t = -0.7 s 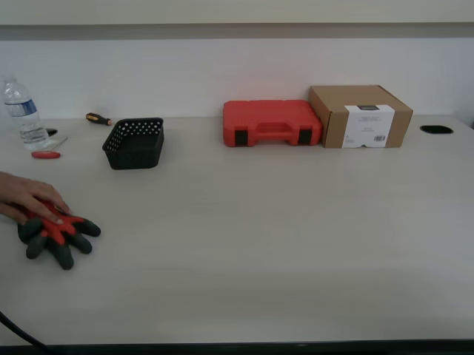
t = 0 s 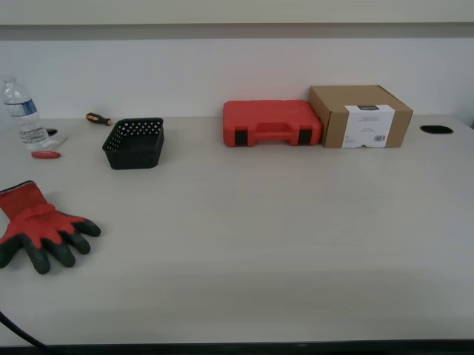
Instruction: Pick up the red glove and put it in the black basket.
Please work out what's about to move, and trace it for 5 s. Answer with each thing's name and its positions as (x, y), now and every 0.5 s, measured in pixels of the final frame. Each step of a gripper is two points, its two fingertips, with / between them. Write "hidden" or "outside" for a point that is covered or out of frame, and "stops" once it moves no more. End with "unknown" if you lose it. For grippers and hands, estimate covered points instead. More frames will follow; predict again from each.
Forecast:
red and black work glove: (41, 227) (41, 227) (41, 227) (41, 227) (41, 227) (41, 222) (41, 217) (45, 219) (68, 177) (107, 116) (127, 126)
black robot gripper: outside outside outside (1, 129)/(15, 129) outside (11, 212)/(32, 208) (17, 210)/(37, 205) (36, 209)/(42, 207) (64, 158)/(67, 155) (102, 89)/(107, 87) (124, 110)/(128, 107)

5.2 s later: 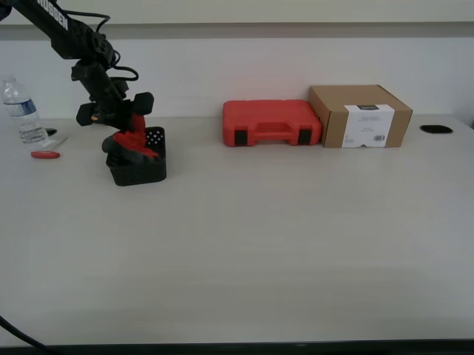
black robot gripper: (130, 132)/(134, 130) (128, 96)/(132, 94) (126, 60)/(130, 58) outside outside outside outside outside outside outside outside

